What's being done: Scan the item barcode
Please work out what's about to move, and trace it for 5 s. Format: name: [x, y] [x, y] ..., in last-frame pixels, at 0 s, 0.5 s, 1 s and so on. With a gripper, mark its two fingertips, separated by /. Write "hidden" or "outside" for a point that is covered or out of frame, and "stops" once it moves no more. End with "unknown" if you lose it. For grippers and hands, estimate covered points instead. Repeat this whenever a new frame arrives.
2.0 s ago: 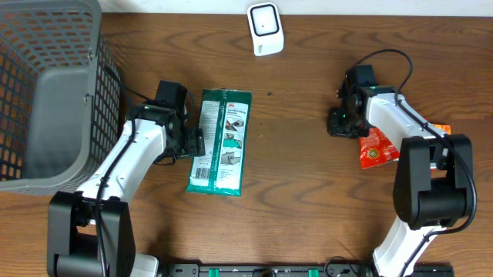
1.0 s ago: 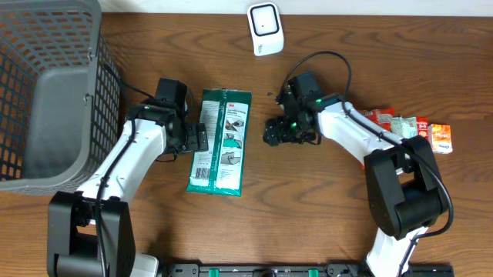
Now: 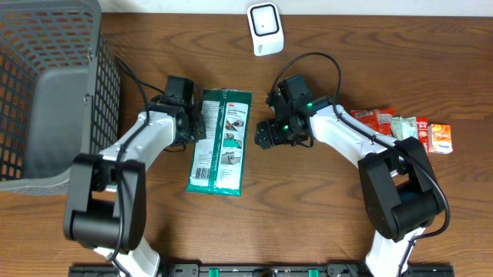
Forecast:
green 3M glove packet: [220, 142] [232, 146] [242, 151] [246, 153] [246, 152] [247, 151] [250, 154] [274, 148] [305, 144] [321, 114] [330, 63]
robot's left gripper: [188, 134]/[189, 134] [201, 141]/[205, 140] [218, 149]/[222, 149] [218, 149]/[222, 148] [218, 149]/[223, 148] [222, 148]/[226, 148] [220, 151]/[223, 151] [172, 138]/[195, 132] [161, 139]/[190, 130] stops
robot's right gripper: [256, 140]/[281, 136] [248, 148]/[271, 147] [249, 159]/[268, 161] [249, 161]/[258, 162] [247, 161]/[250, 161] [244, 158]/[246, 158] [248, 162]/[248, 162] [271, 161]/[271, 161] [301, 159]/[301, 159] [343, 134]/[343, 134] [330, 77]/[330, 77]

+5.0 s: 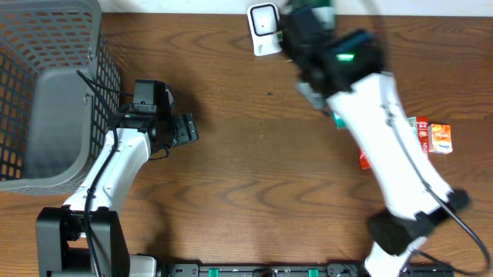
green 3M glove packet: [330, 63] [267, 18] [259, 12] [254, 8] [274, 18] [330, 62] [338, 106] [331, 112] [323, 118] [317, 122] [317, 122]
robot's right gripper: [330, 77]/[330, 77] [265, 21]/[265, 20] [246, 7]/[246, 7] [252, 4]/[252, 4] [271, 21]/[271, 21] [340, 77]/[340, 77] [339, 115]/[339, 115] [320, 126]/[356, 123] [328, 108]/[366, 106] stops

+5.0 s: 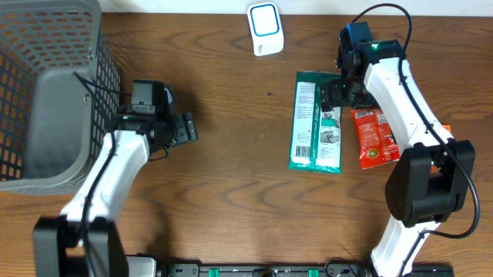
robot's left gripper: [160, 137]/[189, 128] [129, 117]/[165, 107] [114, 137]/[152, 128] [109, 181]/[145, 171] [94, 146]/[132, 144] [119, 149]/[152, 144] [128, 159]/[161, 154] stops
robot's right gripper: [328, 108]/[366, 106] [328, 108]/[366, 106] [328, 108]/[366, 106] [328, 108]/[366, 106] [328, 108]/[366, 106] [328, 108]/[366, 106] [328, 108]/[366, 106] [328, 107]/[366, 106] [328, 108]/[366, 106] [328, 107]/[366, 106] [344, 83]/[391, 82]

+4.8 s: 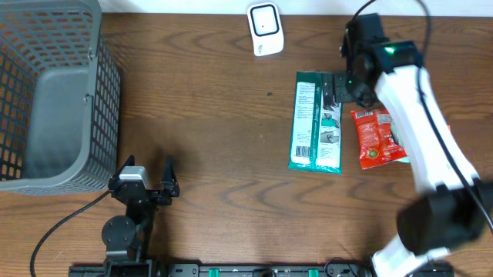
robot's right gripper: [330, 96]/[370, 94] [388, 94]/[448, 93] [444, 177]/outside [426, 159]/[487, 166] [384, 146]/[432, 148] [360, 156]/[402, 159] [357, 157]/[398, 158] stops

